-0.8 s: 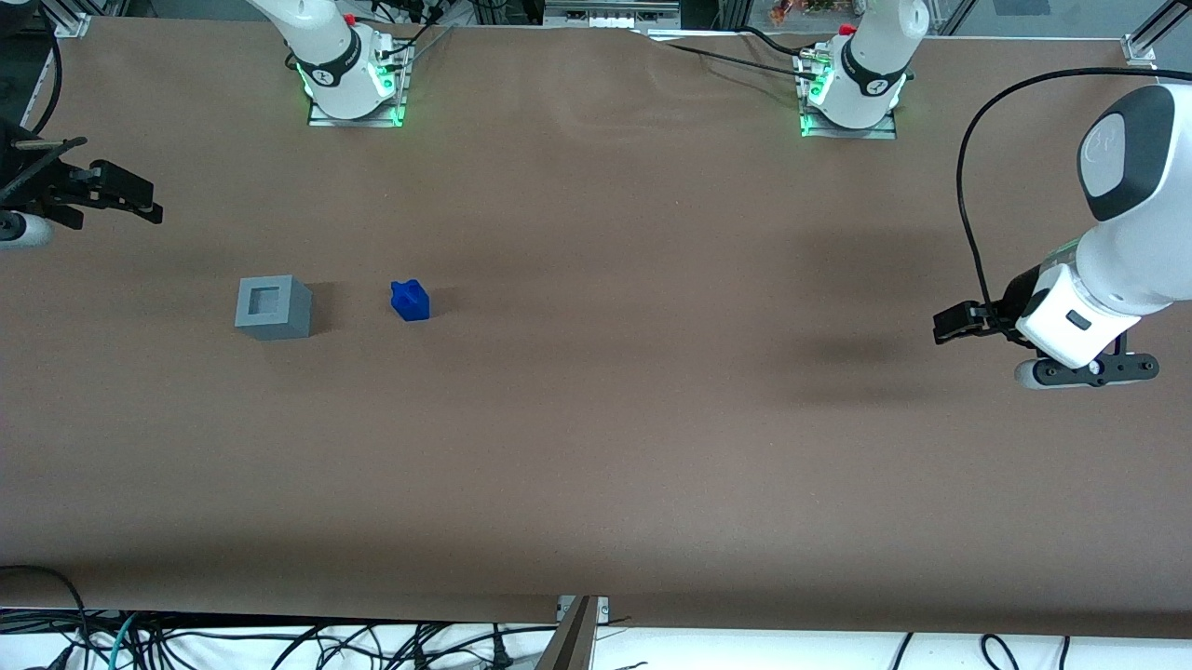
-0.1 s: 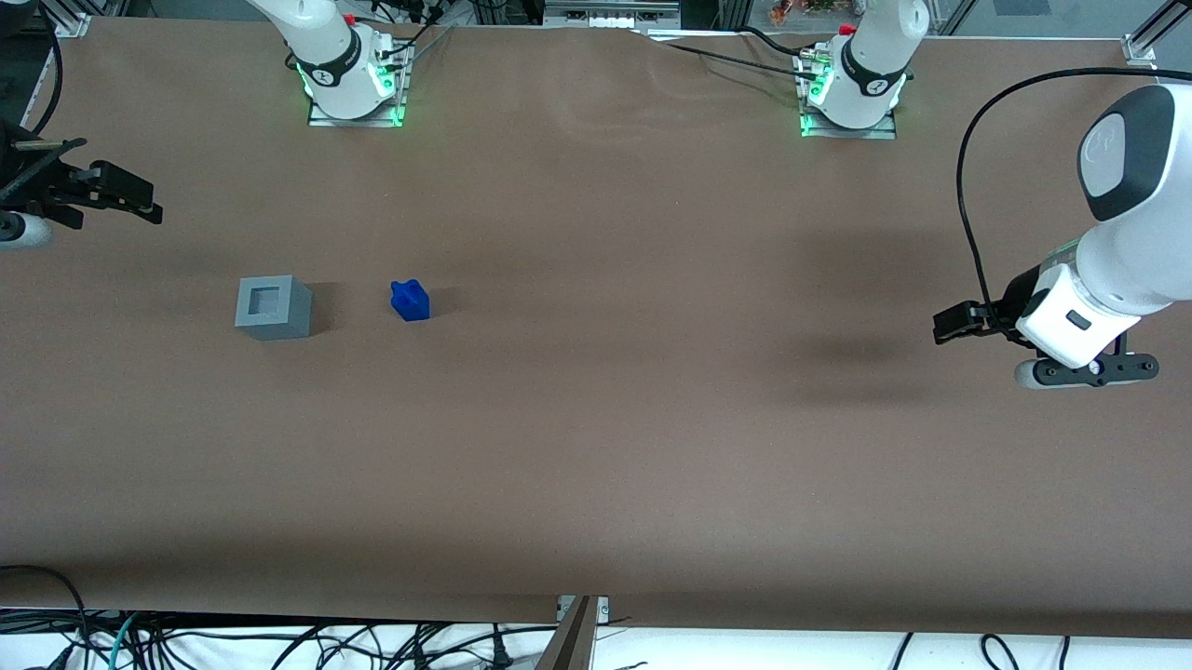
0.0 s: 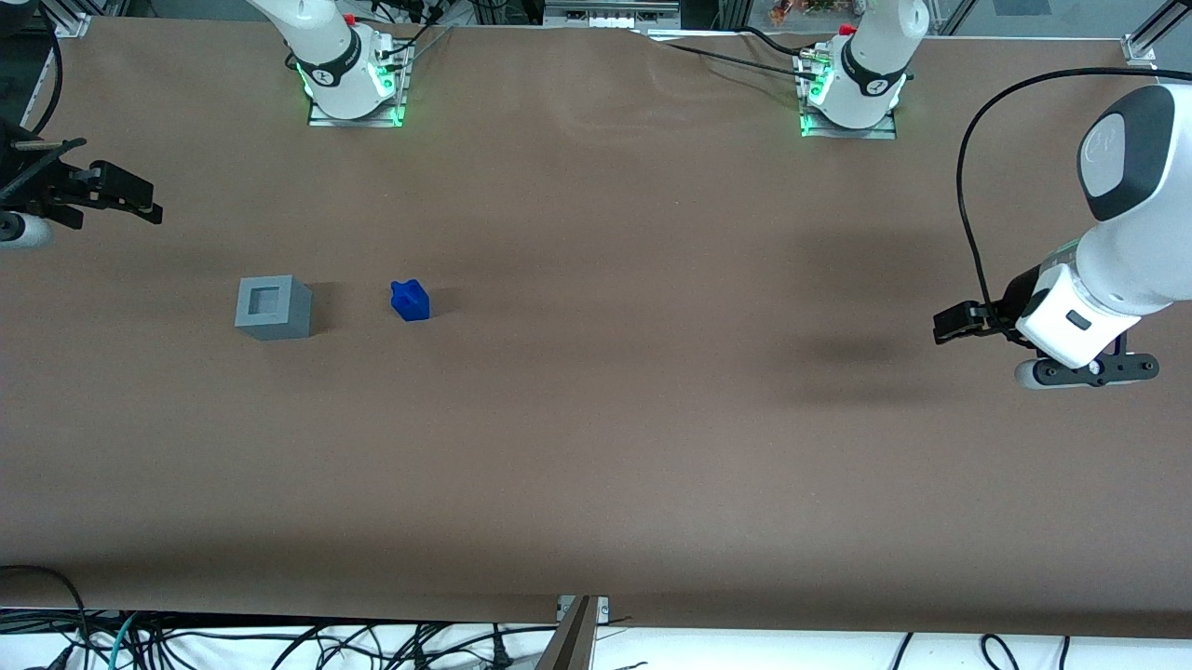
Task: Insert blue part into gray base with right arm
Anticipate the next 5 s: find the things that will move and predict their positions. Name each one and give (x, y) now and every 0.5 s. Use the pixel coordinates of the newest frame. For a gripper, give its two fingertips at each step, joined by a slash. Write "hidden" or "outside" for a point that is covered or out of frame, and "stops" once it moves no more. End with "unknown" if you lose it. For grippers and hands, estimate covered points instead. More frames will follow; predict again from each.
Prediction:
blue part: (410, 300) (410, 300) (410, 300) (410, 300) (410, 300) (410, 300) (410, 300) (411, 301) (412, 301) (360, 301) (311, 299)
gripper: (87, 223)/(159, 218) (88, 223)/(160, 218) (88, 223)/(160, 218) (103, 221)/(174, 214) (257, 254)/(322, 247) (365, 292)/(417, 288) (381, 304)/(429, 300) (396, 309)/(430, 306) (402, 309)/(428, 307) (358, 305)/(386, 304) (246, 305)/(276, 302)

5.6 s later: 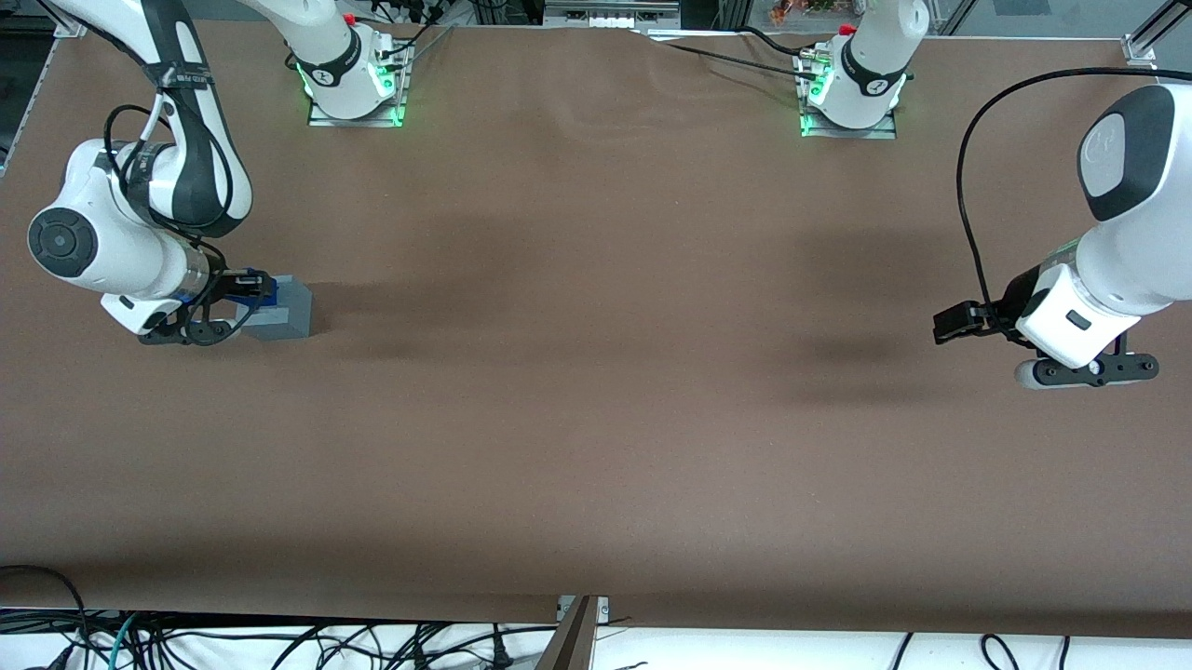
gripper: (239, 296)/(268, 294) (240, 302)/(268, 299) (239, 303)/(267, 299) (237, 303)/(265, 299) (238, 302)/(266, 299) (239, 303)/(267, 300) (240, 303)/(268, 300) (240, 305)/(268, 302) (239, 306)/(269, 302) (221, 300)/(274, 293) (157, 261)/(217, 251)

